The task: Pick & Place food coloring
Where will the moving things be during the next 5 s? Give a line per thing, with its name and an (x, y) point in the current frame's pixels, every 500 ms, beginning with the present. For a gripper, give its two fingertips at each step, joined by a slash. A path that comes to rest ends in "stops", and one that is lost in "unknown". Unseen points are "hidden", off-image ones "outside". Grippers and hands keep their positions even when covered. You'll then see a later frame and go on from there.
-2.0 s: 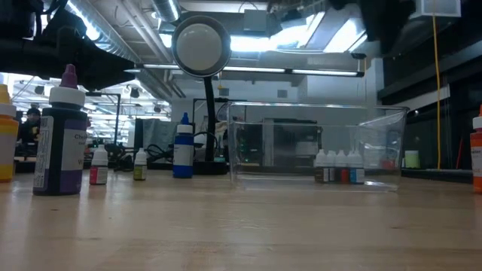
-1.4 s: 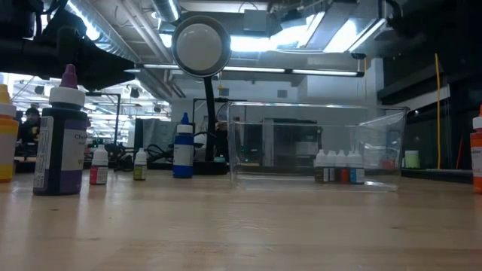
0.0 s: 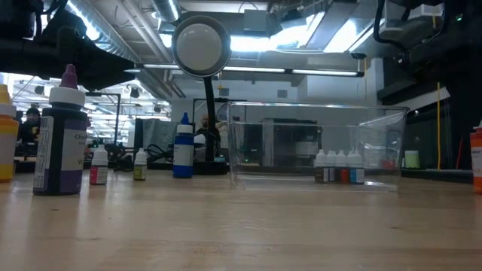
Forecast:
orange food coloring bottle: (480, 154) (479, 154) (480, 124) (405, 88) (334, 75) (283, 97) (276, 121) (265, 139) (257, 146) stops
robot's right gripper: (480, 132)/outside outside outside (417, 51)/(426, 54) (322, 57)/(332, 61) (281, 83)/(292, 86) (272, 106)/(283, 108) (263, 122)/(275, 124) (250, 128)/(262, 130) (248, 125)/(265, 128) (254, 92)/(274, 98)

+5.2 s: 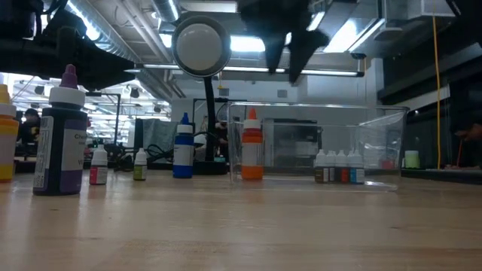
red food coloring bottle: hidden hidden hidden hidden hidden hidden hidden (409, 38) (347, 54) (290, 87) (268, 121)
robot's right gripper: (278, 73)/(298, 81) (349, 31)/(378, 46) outside outside outside outside outside (480, 12)/outside (334, 27)/(345, 35) (288, 65)/(300, 70) (261, 104)/(276, 107)

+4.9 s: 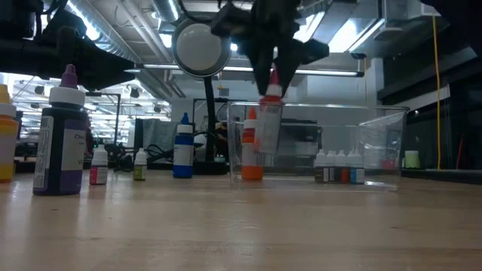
red food coloring bottle: (270, 117) (261, 135) (257, 141) (252, 145) stops
robot's right gripper: (265, 96)/(280, 100) (254, 113)/(269, 115) (249, 120)/(265, 122) (245, 119)/(268, 122) (241, 84)/(271, 94) (275, 30)/(298, 65) (337, 33)/(328, 61) (353, 79)/(352, 91) (351, 77)/(354, 93) (357, 81)/(367, 96) (361, 103)/(374, 114)

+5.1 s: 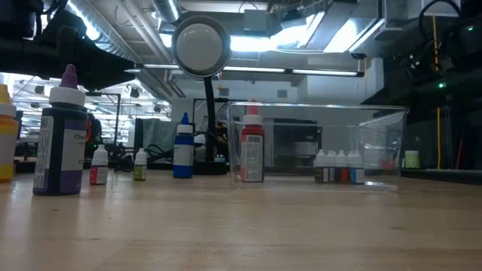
robot's left gripper: (135, 77)/(134, 66) (135, 77)/(134, 66) (135, 77)/(134, 66) (134, 73)/(135, 57) (134, 52)/(128, 24) (133, 14)/outside (142, 28)/(156, 1) (124, 59)/(152, 38) (129, 72)/(159, 55) (131, 95)/(157, 91) (130, 116)/(155, 120)

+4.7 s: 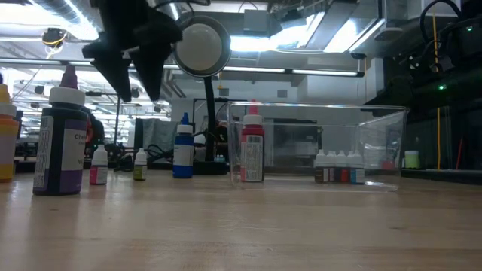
small green food coloring bottle: (140, 165) (140, 165) (140, 165) (140, 165) (140, 165) (140, 165) (140, 165) (141, 165) (142, 165) (145, 150) (159, 106)
robot's left gripper: (131, 104)/(157, 103) (126, 130)/(152, 135) (130, 144)/(154, 149) (135, 153)/(155, 158) (138, 154)/(152, 158) (141, 159)/(153, 163) (142, 160)/(153, 164) (139, 161)/(147, 163) (142, 161)/(146, 162) (145, 151)/(149, 151) (162, 93)/(165, 90)

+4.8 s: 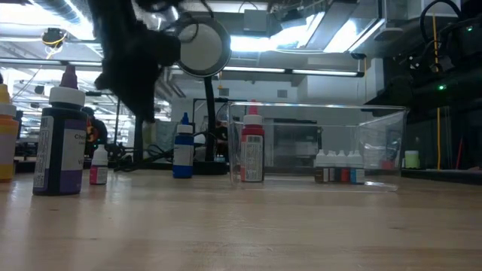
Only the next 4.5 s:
small green food coloring bottle: (149, 129) (173, 71) (225, 53) (280, 52) (321, 85) (337, 123) (337, 135) (334, 141) (337, 155) (337, 162)
robot's left gripper: (150, 123)/(154, 121) (172, 61)/(174, 57) (219, 42)/(221, 37) (283, 40)/(287, 36) (320, 81)/(325, 78) (335, 119)/(340, 118) (334, 128)/(338, 127) (332, 135)/(336, 135) (336, 151)/(340, 151) (336, 155)/(340, 156)

